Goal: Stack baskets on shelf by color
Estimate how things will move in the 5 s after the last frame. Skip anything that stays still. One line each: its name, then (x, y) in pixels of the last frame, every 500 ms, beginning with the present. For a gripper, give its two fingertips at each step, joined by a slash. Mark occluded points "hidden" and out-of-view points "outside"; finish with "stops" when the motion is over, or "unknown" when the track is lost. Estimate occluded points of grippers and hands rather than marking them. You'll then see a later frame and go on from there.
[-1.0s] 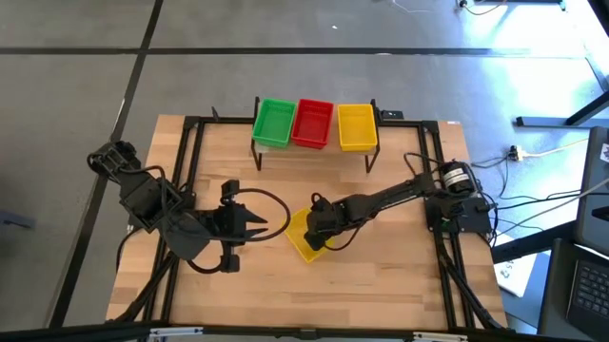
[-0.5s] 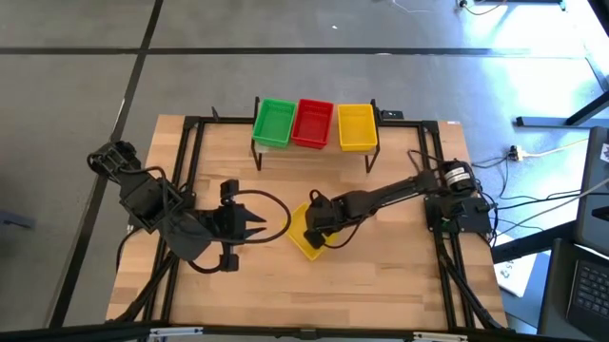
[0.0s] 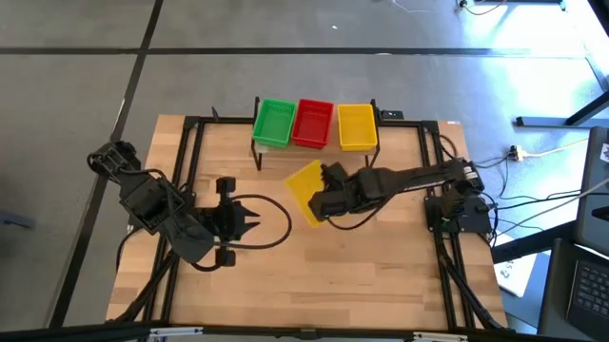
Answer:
yellow plastic basket: (313, 192) (333, 146) (358, 109) (365, 106) (358, 114) (354, 124) stops
robot's left gripper: (261, 217)/(261, 222) (260, 196)/(261, 201) (261, 190)/(262, 195) (264, 175)/(265, 180) (265, 165)/(267, 170) (265, 161)/(267, 166) (261, 161)/(262, 165) (245, 166)/(246, 171) (214, 151)/(214, 151) (205, 160)/(205, 160) (208, 173)/(208, 173)
robot's right gripper: (331, 193)/(331, 193) (343, 149)/(343, 149) (378, 119)/(378, 119) (374, 113)/(374, 113) (370, 123)/(370, 123) (368, 123)/(371, 123) (372, 111)/(375, 111) (371, 140)/(372, 137) (382, 160)/(382, 160) (404, 166)/(404, 165) (415, 176)/(415, 175)

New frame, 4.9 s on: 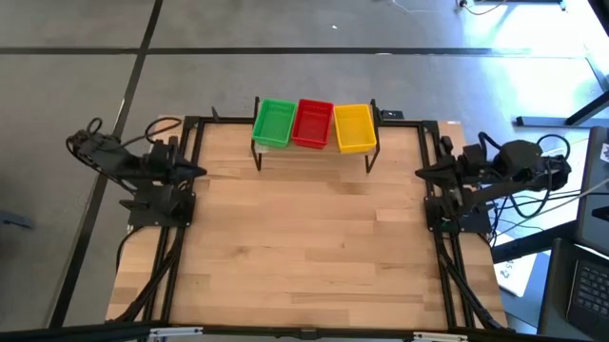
robot's left gripper: (209, 172)/(209, 172) (201, 174)/(201, 174) (208, 183)/(208, 183) (224, 198)/(224, 198) (235, 209)/(235, 209) stops
robot's right gripper: (412, 173)/(412, 173) (417, 179)/(417, 179) (414, 183)/(414, 183) (403, 197)/(403, 197) (395, 204)/(395, 204) (389, 209)/(389, 209) stops

